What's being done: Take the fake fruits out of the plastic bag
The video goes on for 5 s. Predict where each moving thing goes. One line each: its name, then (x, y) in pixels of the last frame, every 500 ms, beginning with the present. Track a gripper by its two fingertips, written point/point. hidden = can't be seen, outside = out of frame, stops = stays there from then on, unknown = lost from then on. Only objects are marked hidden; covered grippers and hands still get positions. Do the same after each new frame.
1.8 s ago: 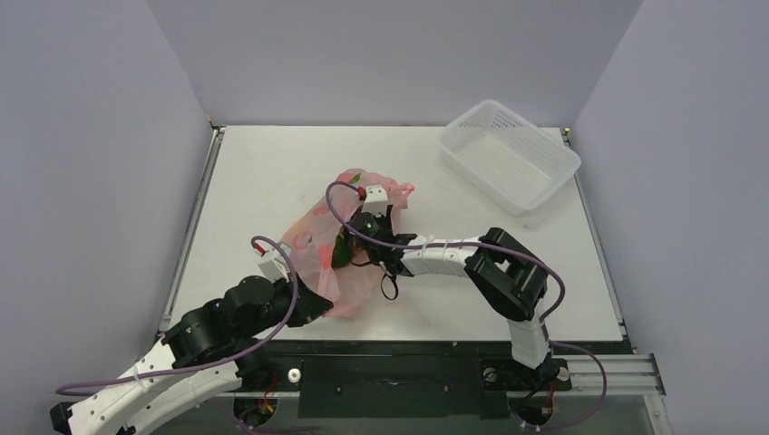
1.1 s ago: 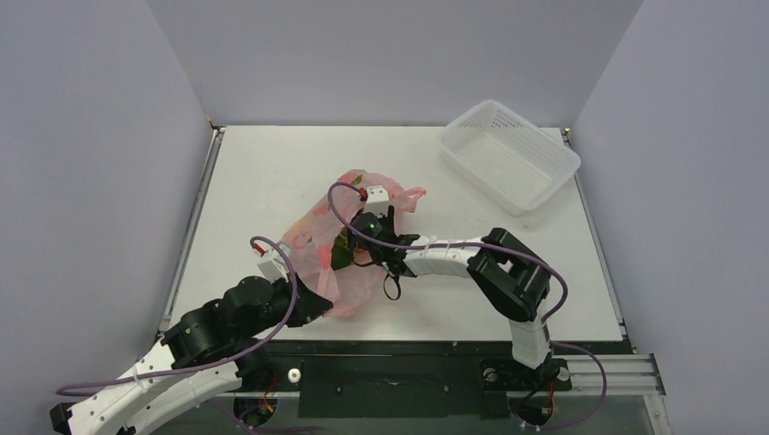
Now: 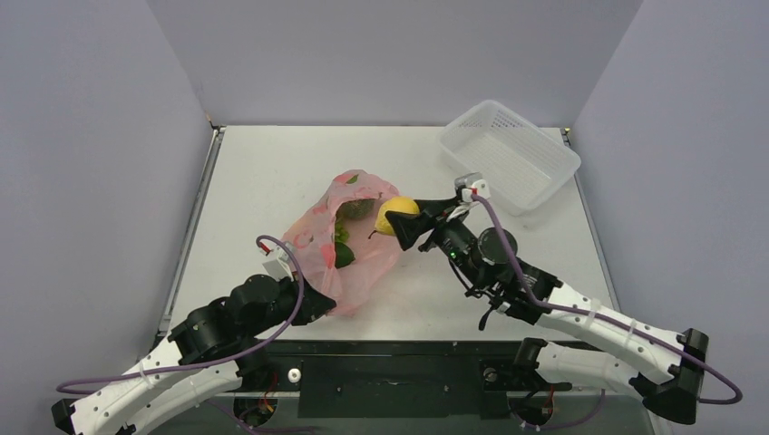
yellow pear: (396, 215) (470, 161) (508, 153) (510, 176) (510, 186) stops
left gripper: (333, 302)/(335, 305) (333, 302)/(335, 305) (333, 300)/(335, 303) (335, 296)/(337, 300) (329, 299)/(331, 302) (320, 302)/(322, 306) (307, 306)/(309, 310) (301, 305)/(304, 308) (296, 302)/(298, 305) stops
right gripper: (386, 213)/(404, 248) (469, 152)/(463, 181) (505, 141)/(510, 166) (502, 164)/(517, 184) (498, 171)/(518, 187) (484, 173)/(506, 189) (419, 185)/(427, 211) (355, 254)/(372, 282) (329, 267)/(347, 295) (322, 248)/(333, 275) (318, 237)/(328, 262)

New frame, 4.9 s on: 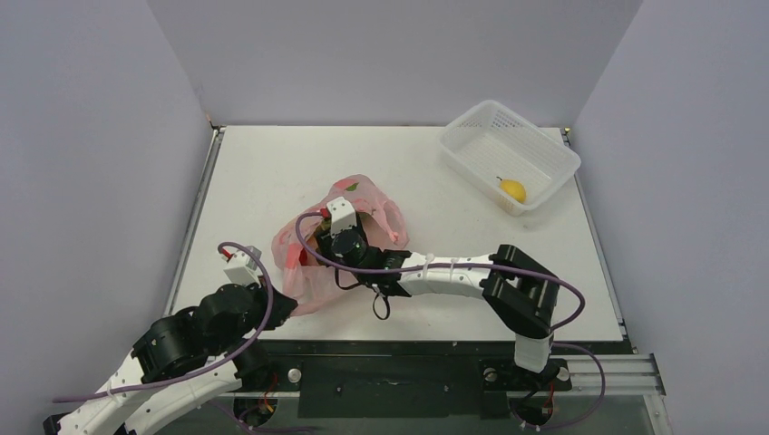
green melon with stem: hidden hidden hidden hidden hidden hidden (340, 238) (344, 224) (348, 199) (415, 150) (510, 143)
left gripper: (296, 300)/(298, 304) (296, 301)/(299, 305) (297, 302)/(299, 305) (297, 302)/(299, 305) (296, 302)/(298, 305) (299, 299)/(302, 303) (304, 296)/(306, 300) (304, 295)/(307, 298) stops
right gripper: (318, 238)/(328, 263) (318, 232)/(331, 258) (319, 224)/(340, 241) (320, 222)/(342, 236) (321, 222)/(342, 236) (325, 226)/(347, 242) (331, 231)/(352, 251) (335, 217)/(361, 244) (342, 185)/(370, 220) (410, 123)/(422, 167) (494, 123)/(515, 155)

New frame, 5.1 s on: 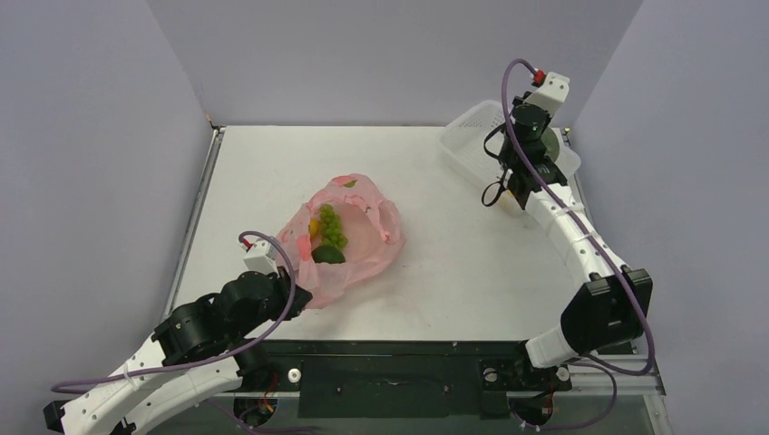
green melon with stem: (536, 145) (537, 157) (533, 157) (521, 157) (510, 153) stops
green grape bunch: (332, 226) (332, 226) (332, 226) (332, 226) (332, 226) (332, 226) (331, 228) (329, 234) (325, 240) (324, 242) hidden
right gripper: (517, 130)/(542, 156) (517, 145)/(543, 166) (516, 146)/(543, 167) (508, 146)/(538, 167) (473, 131)/(471, 164) (413, 154)/(417, 187) (348, 211)/(362, 239) (328, 239)/(342, 268) (321, 250)/(335, 279) (316, 251)/(328, 281) (307, 243)/(316, 273)

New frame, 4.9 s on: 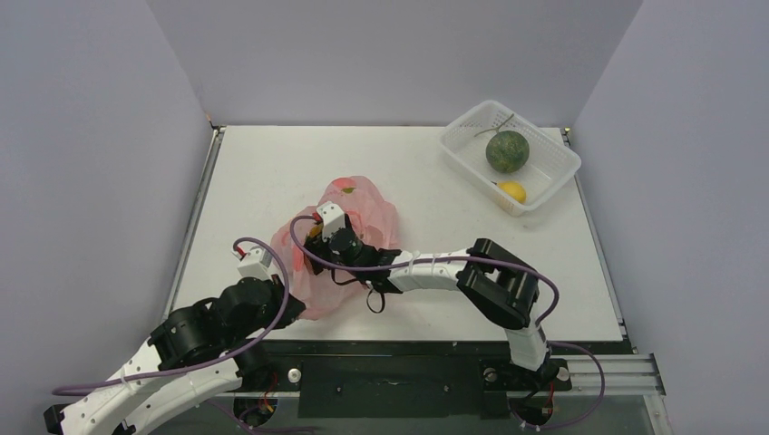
dark green avocado: (321, 256) hidden hidden (334, 234) (365, 193) (463, 152) hidden hidden (529, 175) (529, 182) hidden
right gripper: (306, 242)/(316, 273) (312, 250)/(320, 276) (316, 240)/(326, 269) (324, 233)/(337, 261) (353, 200)/(369, 230) (461, 137)/(448, 169) (518, 143)/(530, 167) (524, 156)/(530, 178) (522, 163)/(531, 183) (517, 165)/(535, 184) (501, 126)/(489, 161)

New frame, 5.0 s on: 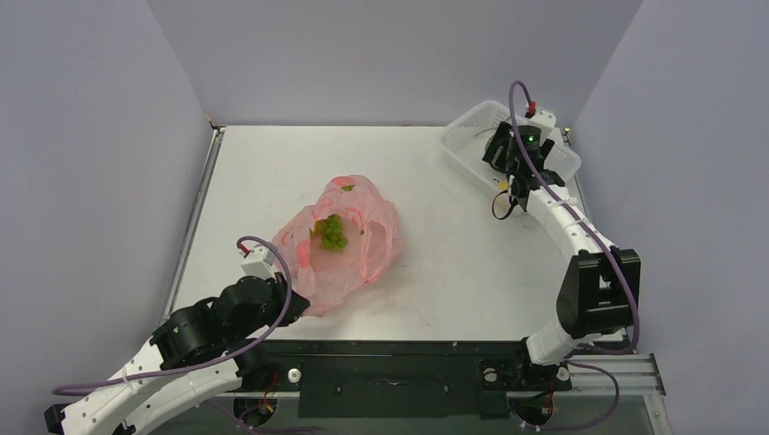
green grape bunch: (330, 233) (330, 233) (330, 233) (330, 235) hidden hidden hidden (336, 242) (335, 237) (382, 193) (442, 146)
right gripper: (500, 124)/(485, 160) (396, 186)/(400, 212) (338, 239)/(353, 260) (329, 239)/(339, 263) (323, 234)/(333, 257) (319, 234)/(332, 252) (324, 232)/(335, 249) (333, 233)/(341, 253) (331, 244)/(349, 261) (377, 202)/(396, 226) (442, 145)/(444, 171)

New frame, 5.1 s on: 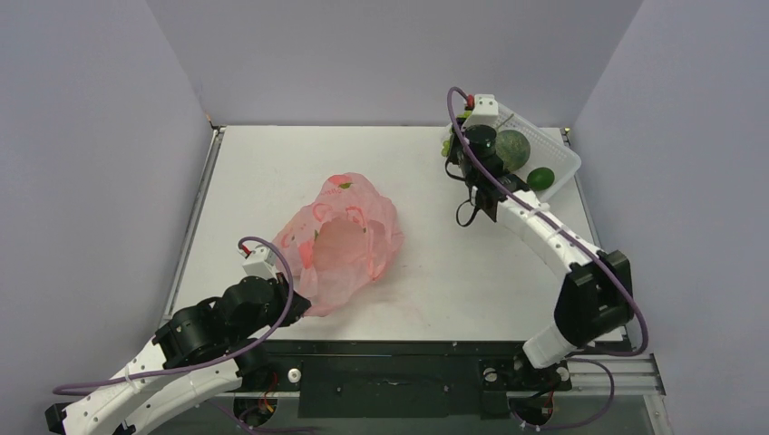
green grape bunch: (455, 136) hidden hidden hidden (473, 154) stops
left gripper: (309, 302)/(311, 305) (309, 302)/(311, 305) (309, 302)/(312, 305) (310, 302)/(312, 305) (310, 302)/(312, 305) (323, 279)/(325, 283) (336, 263)/(337, 267) (302, 310)/(305, 313) stops
right gripper: (457, 132)/(454, 159) (467, 134)/(472, 154) (440, 150)/(447, 170) (405, 170)/(414, 192) (370, 190)/(380, 213) (337, 243)/(357, 263) (346, 234)/(358, 262) (333, 238)/(339, 274) (317, 244)/(324, 278) (314, 246)/(320, 278) (324, 245)/(332, 278)

